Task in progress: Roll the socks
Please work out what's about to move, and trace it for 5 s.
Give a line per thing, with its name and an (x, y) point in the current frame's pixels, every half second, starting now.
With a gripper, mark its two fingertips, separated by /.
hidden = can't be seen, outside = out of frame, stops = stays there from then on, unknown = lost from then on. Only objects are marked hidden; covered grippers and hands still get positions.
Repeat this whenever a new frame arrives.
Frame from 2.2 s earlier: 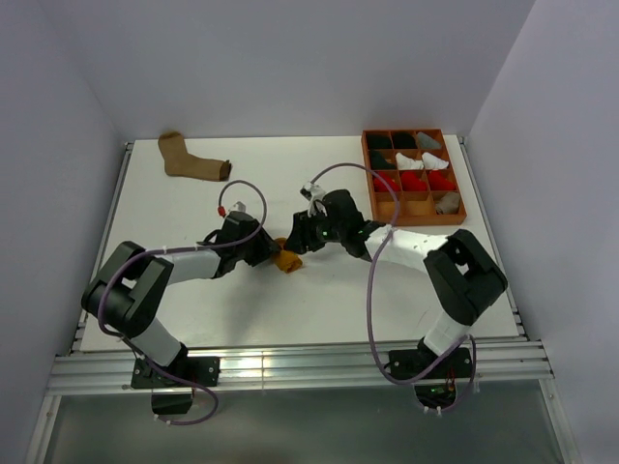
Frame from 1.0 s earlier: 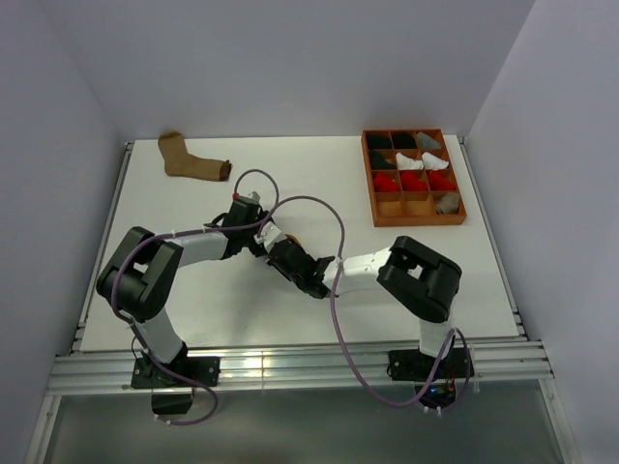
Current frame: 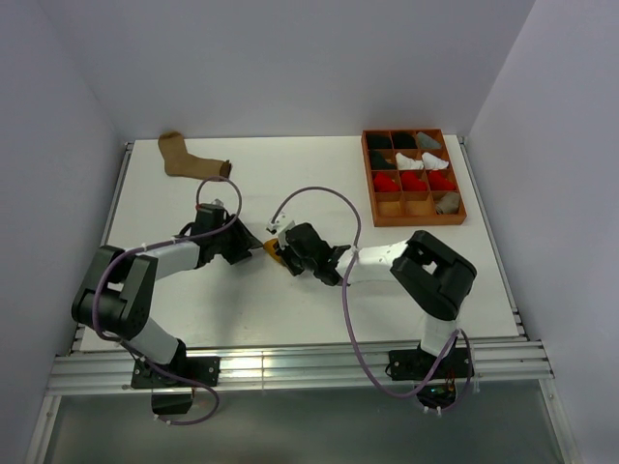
robot's left gripper: (251, 254)/(262, 245) (251, 258)/(262, 249) (248, 267)/(260, 257) (256, 264)/(266, 254) (259, 261)/(270, 251) (266, 257)/(273, 251) stops
robot's right gripper: (284, 260)/(286, 259) (279, 266)/(281, 264) (279, 265)/(281, 264) (277, 266)/(278, 266) (279, 266)/(280, 267) (280, 265)/(282, 266) (287, 250)/(300, 245) (273, 264)/(288, 250) (276, 271)/(288, 256) (273, 269)/(285, 254) (276, 262)/(278, 260)

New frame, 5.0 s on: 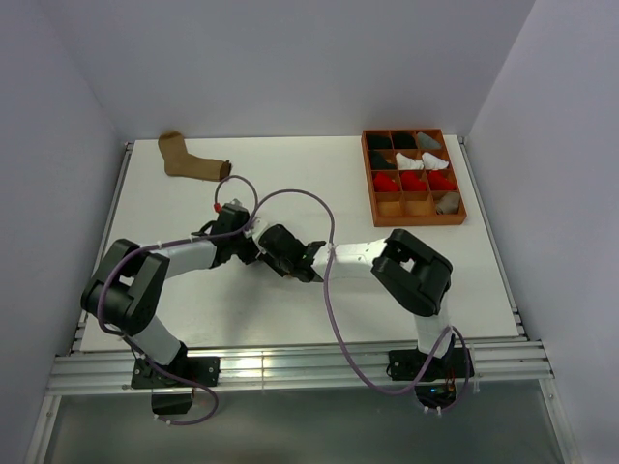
mustard yellow sock: hidden (295, 276) (335, 205) (366, 204) (396, 205) (416, 205) stops
robot's left gripper: (265, 255)/(275, 248) (228, 242)/(247, 227) (177, 219)/(202, 203) (158, 231)/(187, 218) (156, 238)/(185, 224) stops
robot's right gripper: (276, 262)/(278, 260) (291, 276)/(295, 272) (337, 211)/(343, 208) (402, 188)/(409, 188) (420, 191)/(426, 193) (422, 205)/(428, 207) (419, 201)/(425, 203) (415, 208)/(420, 210) (415, 207)/(420, 210) (410, 203)/(423, 210) (417, 204)/(419, 205)

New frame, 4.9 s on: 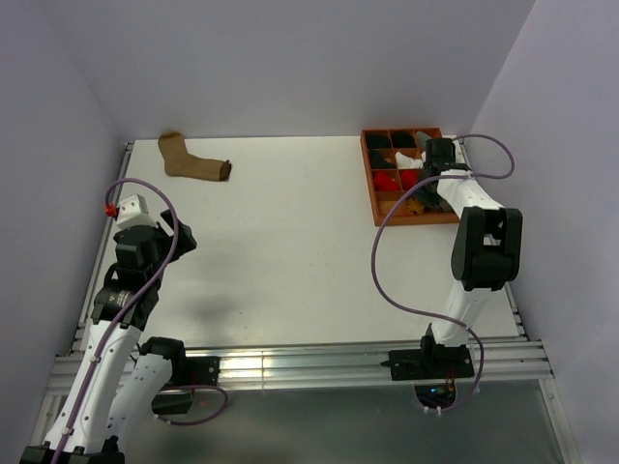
brown sock: (190, 161) (190, 161) (190, 161) (190, 161) (190, 161) (190, 161) (190, 161) (190, 161) (190, 161) (194, 166) (206, 182)
robot's left gripper: (159, 240)/(187, 228) (159, 241)/(188, 228) (159, 241)/(188, 228) (160, 241)/(188, 228) (161, 241)/(190, 229) (162, 241)/(195, 227) (183, 209)/(212, 198) (213, 175)/(229, 173) (222, 168)/(234, 168) (221, 173)/(228, 173) (241, 199)/(245, 199)
robot's right gripper: (416, 199)/(422, 203) (415, 210)/(415, 210) (414, 202)/(416, 202) (423, 190)/(424, 191) (425, 196)/(425, 196) (417, 141)/(437, 152) (399, 194)/(420, 200) (368, 237)/(387, 236) (359, 254)/(377, 250) (358, 258)/(375, 253) (359, 261)/(375, 257)

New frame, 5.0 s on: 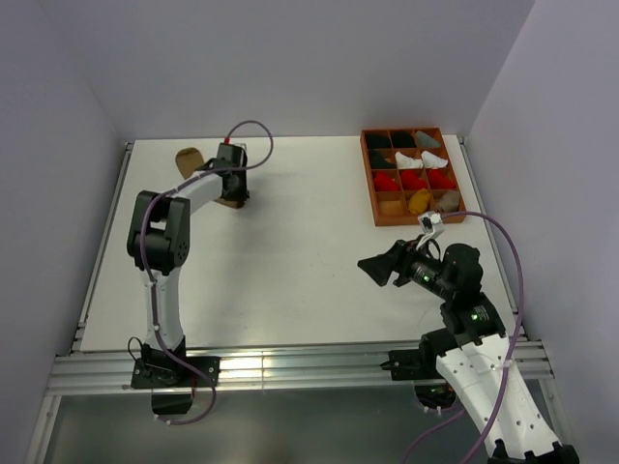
brown sock: (206, 182) (264, 234) (280, 248) (277, 247) (269, 244) (267, 243) stops
robot's left gripper: (241, 199)/(245, 199) (306, 265)/(320, 265) (292, 228)/(309, 227) (258, 226)/(268, 224) (243, 222)/(263, 217) (292, 254)/(314, 265) (293, 263)/(310, 275) (298, 263)/(309, 272) (302, 266)/(302, 267) (306, 263)/(306, 263) (300, 269)/(300, 269)
robot's right gripper: (359, 261)/(375, 257) (359, 264)/(376, 260) (360, 264)/(377, 260) (360, 268)/(377, 265) (358, 271)/(375, 268) (358, 269)/(375, 268) (359, 268)/(376, 267) (359, 268)/(376, 268) (359, 270)/(376, 271) (358, 266)/(374, 266) (344, 262)/(358, 265)

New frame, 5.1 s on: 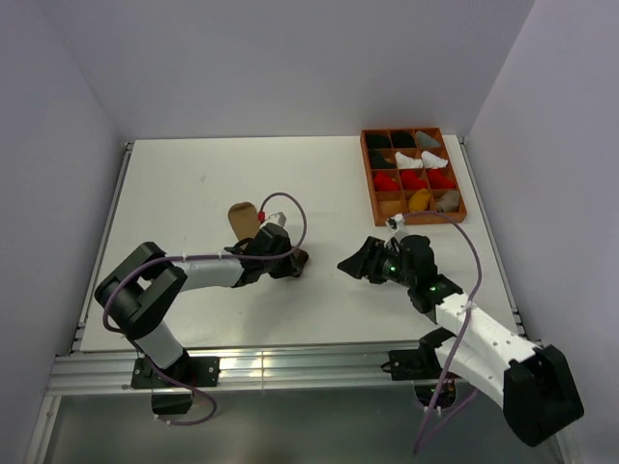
robot's left gripper: (301, 269)/(301, 269) (303, 271)/(303, 271) (302, 272)/(302, 272) (303, 272)/(303, 272) (302, 272)/(302, 272) (289, 269)/(305, 260) (291, 268)/(309, 274) (300, 265)/(314, 272) (304, 268)/(310, 271) (304, 270)/(304, 270) (301, 270)/(301, 270)
robot's right gripper: (339, 265)/(351, 267) (322, 269)/(328, 271) (311, 262)/(317, 264) (307, 258)/(311, 260) (304, 259)/(305, 260) (306, 260)/(306, 260) (308, 261)/(308, 261) (308, 262)/(308, 262) (307, 263)/(307, 263) (306, 262)/(306, 262) (308, 251)/(318, 256)

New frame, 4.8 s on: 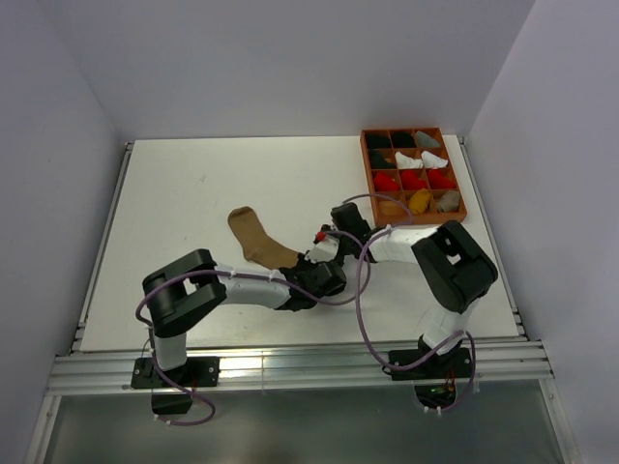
brown sock: (263, 246) (259, 250) (256, 253) stops
robot's left gripper: (304, 270)/(304, 270) (297, 272)/(297, 272) (289, 274)/(289, 274) (292, 276)/(292, 276) (290, 275)/(292, 273) (287, 265)/(303, 264) (298, 270)/(309, 274) (302, 274)/(306, 276) (304, 275)/(304, 275) (299, 268)/(299, 268) (297, 273)/(297, 273)
robot's right gripper: (306, 262)/(310, 264) (312, 248)/(323, 254) (303, 261)/(314, 267) (291, 265)/(299, 270) (295, 268)/(295, 268) (304, 265)/(304, 265) (307, 266)/(307, 266) (306, 267)/(306, 267) (307, 259)/(314, 262) (310, 257)/(318, 262) (304, 262)/(311, 267)

